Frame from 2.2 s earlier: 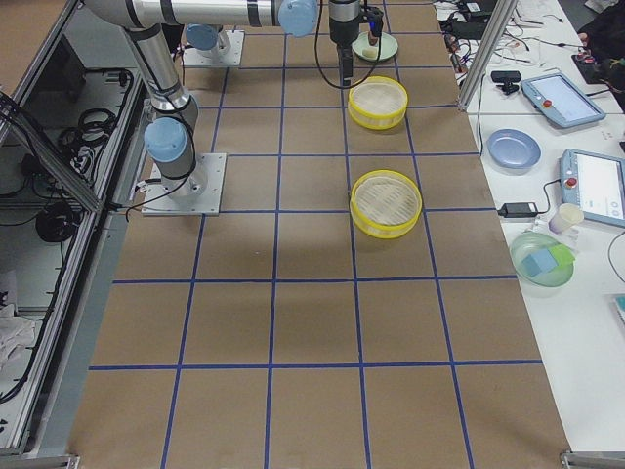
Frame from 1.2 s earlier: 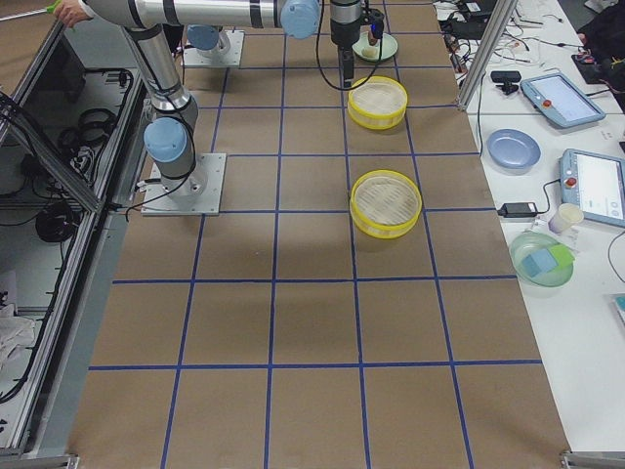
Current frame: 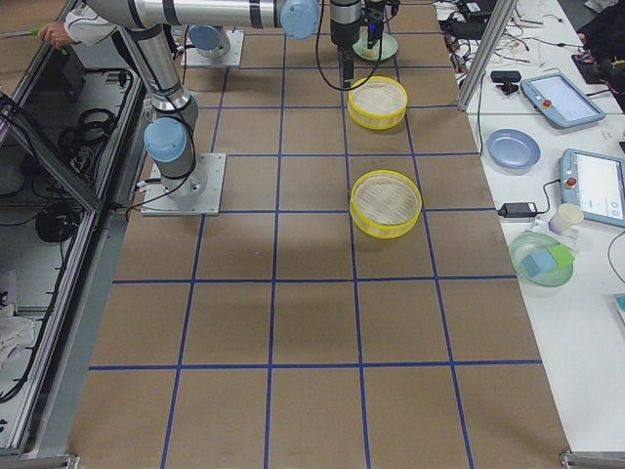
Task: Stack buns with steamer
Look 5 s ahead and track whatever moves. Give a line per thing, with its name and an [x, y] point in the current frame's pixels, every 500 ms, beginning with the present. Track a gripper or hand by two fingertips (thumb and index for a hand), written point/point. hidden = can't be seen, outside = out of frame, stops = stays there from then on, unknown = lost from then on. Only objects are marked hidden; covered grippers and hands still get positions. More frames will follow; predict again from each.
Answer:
yellow steamer tier: [386, 203] [386, 203] [386, 203] [386, 203] [386, 203] [386, 203] [386, 203] [386, 203] [386, 203] [387, 189] [390, 157]
white bun: [382, 42] [384, 39] [386, 36] [384, 47] [380, 73] hidden [382, 93] [382, 93] [382, 93] [382, 93] hidden
human hand: [39, 32]/[44, 42] [34, 31]/[39, 40] [29, 29]/[35, 39] [27, 25]/[33, 35] [28, 19]/[34, 29] [31, 21]/[37, 32] [31, 18]/[37, 28] [33, 16]/[38, 26] [36, 18]/[42, 28] [46, 14]/[51, 24] [62, 2]/[68, 11]
robot's left gripper: [371, 42]/[370, 50] [370, 49]/[370, 53] [379, 38]/[379, 38] [387, 42]/[387, 42] [382, 70]/[383, 70] [374, 79]/[380, 81] [382, 53]/[392, 58] [384, 19]/[386, 30] [379, 22]/[377, 34] [376, 29]/[372, 41] [374, 35]/[370, 45]
robot's right gripper: [344, 69]/[347, 88] [344, 69]/[347, 88] [343, 69]/[347, 88] [344, 69]/[347, 88] [346, 74]/[351, 93] [361, 124]/[369, 146] [389, 197]/[400, 219] [394, 218]/[405, 240] [394, 225]/[401, 240] [398, 226]/[399, 228] [401, 169]/[402, 171]

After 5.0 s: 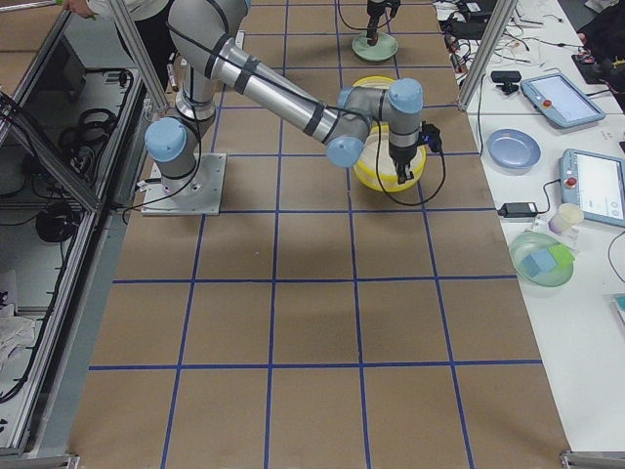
yellow steamer tier: [390, 158] [388, 119] [385, 83] [380, 89] stops
brown bun: [373, 38] hidden hidden hidden hidden hidden hidden hidden hidden hidden [376, 74]
human hand: [62, 2]/[68, 11] [58, 4]/[64, 14] [52, 8]/[58, 18] [5, 25]/[19, 33] outside outside outside outside outside outside outside
robot's left gripper: [374, 34]/[370, 45] [374, 36]/[373, 39] [377, 25]/[377, 27] [379, 16]/[379, 18] [380, 15]/[381, 17] [379, 24]/[381, 24] [380, 34]/[382, 34] [382, 54]/[385, 54] [379, 60]/[390, 60] [378, 54]/[393, 53] [377, 36]/[387, 41]
robot's right gripper: [401, 172]/[402, 174] [394, 109]/[395, 111] [383, 103]/[383, 104] [379, 106]/[379, 107] [378, 106]/[378, 107] [378, 107]/[378, 108] [381, 104]/[380, 110] [378, 83]/[379, 100] [359, 60]/[367, 79] [344, 55]/[352, 74] [335, 56]/[342, 76]

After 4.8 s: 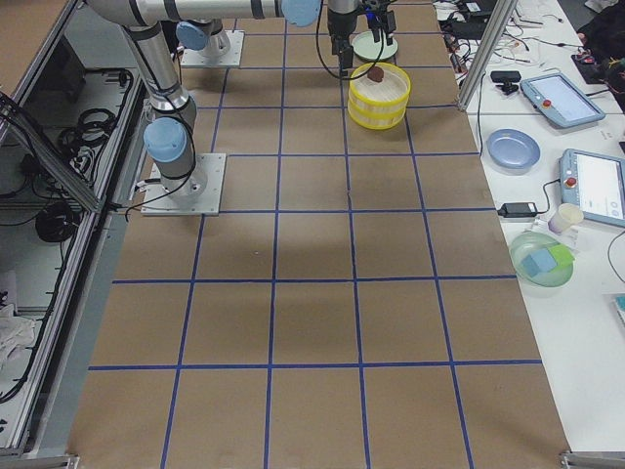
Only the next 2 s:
robot's left gripper: [378, 44]/[390, 47] [371, 6]/[376, 17] outside outside outside

